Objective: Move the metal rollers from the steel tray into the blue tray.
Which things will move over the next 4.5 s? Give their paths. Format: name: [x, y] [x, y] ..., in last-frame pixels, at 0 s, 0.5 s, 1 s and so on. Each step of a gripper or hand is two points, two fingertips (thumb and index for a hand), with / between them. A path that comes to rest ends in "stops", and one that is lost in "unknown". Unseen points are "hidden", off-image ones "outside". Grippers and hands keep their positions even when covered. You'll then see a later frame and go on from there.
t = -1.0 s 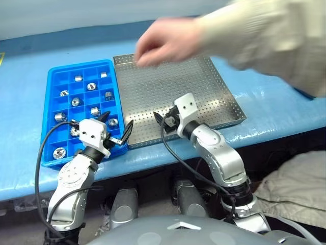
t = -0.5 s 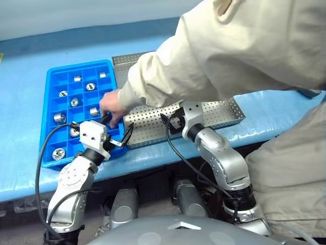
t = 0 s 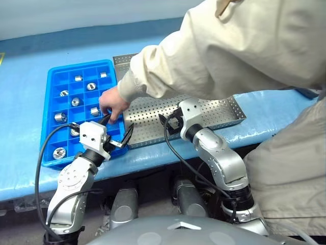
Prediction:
metal roller: hidden [135, 88] [151, 95] [159, 96] [146, 94] [132, 91] hidden [124, 117] [118, 120] [114, 121]
left gripper: [111, 114]/[133, 123] [112, 114]/[134, 123] [114, 114]/[137, 123] [115, 115]/[138, 124] [107, 120]/[131, 127] [100, 125]/[124, 131] [92, 130]/[117, 135] [100, 123]/[125, 130] [108, 118]/[132, 125] [112, 114]/[134, 122]
right gripper: [158, 114]/[182, 107] [158, 114]/[181, 107] [154, 102]/[176, 97] [151, 93]/[168, 91] [139, 93]/[153, 91] [128, 94]/[138, 90] [118, 112]/[127, 109] [119, 107]/[137, 101] [146, 104]/[167, 99] [166, 106]/[187, 101]
human hand: [112, 123]/[105, 115] [136, 89]/[134, 82] [231, 152]/[228, 147] [311, 197]/[309, 194] outside outside outside outside outside outside

